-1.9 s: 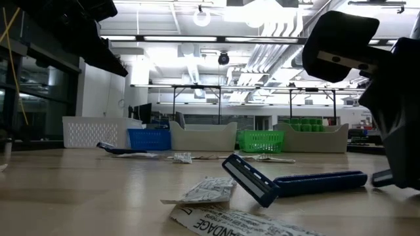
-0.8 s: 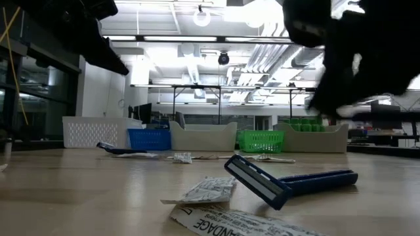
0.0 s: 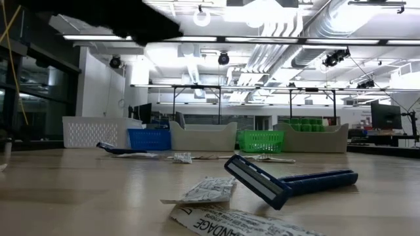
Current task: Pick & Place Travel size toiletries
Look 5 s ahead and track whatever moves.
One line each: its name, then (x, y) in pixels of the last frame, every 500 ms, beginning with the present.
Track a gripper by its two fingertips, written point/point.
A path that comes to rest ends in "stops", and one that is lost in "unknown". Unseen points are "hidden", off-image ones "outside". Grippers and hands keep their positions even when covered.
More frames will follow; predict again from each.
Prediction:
blue disposable razor: hidden (214, 0) (208, 7) (203, 20) (194, 21) (190, 20) (187, 19) (187, 18) (186, 22) (183, 33) (173, 62)
robot's left gripper: (184, 33)/(181, 26) (193, 11)/(189, 22) outside/(193, 13) (194, 3)/(192, 20) (194, 7)/(191, 26) (194, 9)/(191, 27) (194, 9)/(191, 26) (197, 14)/(195, 24) (196, 19)/(195, 22) (193, 32)/(192, 35) (172, 79)/(173, 80)
robot's right gripper: outside outside (201, 7)/(202, 8) (194, 26)/(194, 27) (184, 33)/(184, 34) (176, 26)/(177, 27) (176, 25)/(176, 26) (176, 25)/(176, 26) (175, 27)/(177, 31) (183, 19)/(194, 35) (223, 1)/(232, 18)

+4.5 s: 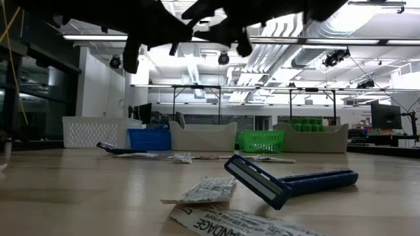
blue disposable razor: (183, 33) (173, 62) (162, 91) (154, 115) hidden hidden hidden hidden hidden hidden hidden
robot's left gripper: (193, 32)/(192, 35) (172, 79)/(173, 80) (157, 99)/(159, 99) (155, 116)/(157, 115) (151, 117)/(158, 116) (159, 107)/(161, 106) (142, 116)/(144, 115) (116, 123)/(118, 122) (108, 134)/(114, 134) (100, 139)/(106, 141) (100, 141)/(106, 143)
robot's right gripper: (183, 19)/(194, 35) (223, 1)/(232, 18) (232, 5)/(240, 20) (232, 4)/(240, 19) (232, 3)/(241, 19) outside/(255, 16) (278, 28)/(284, 48) (295, 43)/(302, 63) (296, 48)/(302, 67) stops

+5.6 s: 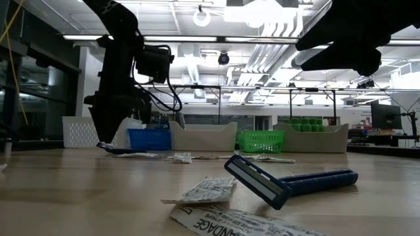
blue disposable razor: (121, 149) (121, 149) (121, 149) (121, 149) (121, 149) (117, 149) (118, 142) (137, 119) (154, 103) (152, 113) (149, 123)
robot's left gripper: (101, 141)/(106, 143) (101, 141)/(106, 143) (99, 142)/(107, 145) (94, 149)/(101, 153) (98, 150)/(103, 153) (99, 151)/(102, 153) (100, 152)/(101, 152) (125, 131)/(126, 132) (149, 108)/(149, 108) (149, 116)/(148, 117) (151, 120)/(149, 123)

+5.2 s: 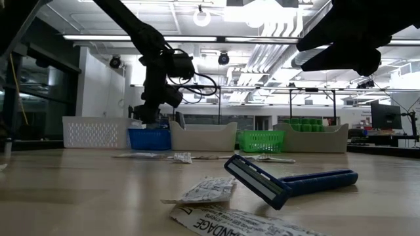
crumpled white bandage packet: (203, 191) (203, 191) (203, 191) (203, 191) (203, 191) (203, 191) (203, 191) (203, 191) (203, 191) (204, 191) (212, 187)
robot's left gripper: (150, 117)/(148, 122) (153, 106)/(151, 112) (150, 99)/(149, 103) (134, 84)/(133, 88) (112, 65)/(110, 68) (99, 45)/(94, 49) stops
robot's right gripper: (298, 49)/(302, 67) (298, 49)/(303, 67) (304, 47)/(306, 70) outside/(285, 37) outside/(239, 5) (193, 17)/(224, 73) (229, 88)/(249, 118) (224, 142)/(248, 151) (217, 161)/(242, 162) (222, 184)/(241, 179) (236, 193)/(239, 192)

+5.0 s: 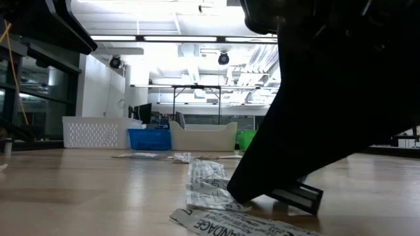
blue disposable razor: (290, 189) (312, 192) (289, 182) (271, 132) (253, 80) (240, 51) (230, 37) (223, 28) (217, 11) (208, 15) (190, 16)
crumpled white bandage packet: (213, 187) (209, 196) stops
flat white bandage packet: (240, 225) (219, 231) stops
robot's left gripper: (98, 46)/(93, 50) (97, 47)/(92, 50) (97, 48)/(91, 51) (104, 54)/(102, 58) (138, 92)/(136, 96) (144, 92)/(142, 94) (175, 60)/(174, 59) (186, 42)/(179, 40) (189, 31)/(179, 40) (186, 9)/(176, 35) (198, 7)/(191, 40)
robot's right gripper: (235, 192)/(239, 190) (241, 193)/(242, 193) (230, 181)/(231, 181) (213, 81)/(214, 82) (212, 59)/(213, 60) (210, 33)/(211, 35) (212, 1)/(212, 3) outside outside outside outside

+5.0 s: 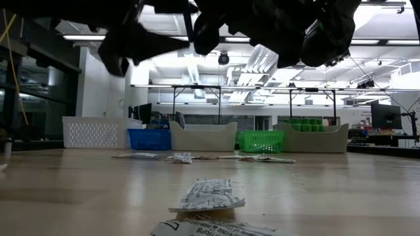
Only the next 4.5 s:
blue disposable razor: (188, 16) (187, 16) (187, 17) (186, 22) (180, 49) (171, 89) (153, 117) hidden hidden hidden
robot's left gripper: (199, 11)/(191, 44) (201, 21)/(197, 42) (200, 24)/(200, 27) (200, 25)/(199, 28) (194, 63)/(194, 65) (173, 96)/(175, 97) (155, 116)/(156, 115) (150, 118)/(156, 117) (163, 81)/(169, 80) (158, 60)/(161, 58)
robot's right gripper: outside outside outside outside outside outside outside/(239, 9) outside/(242, 1) outside/(300, 30) outside

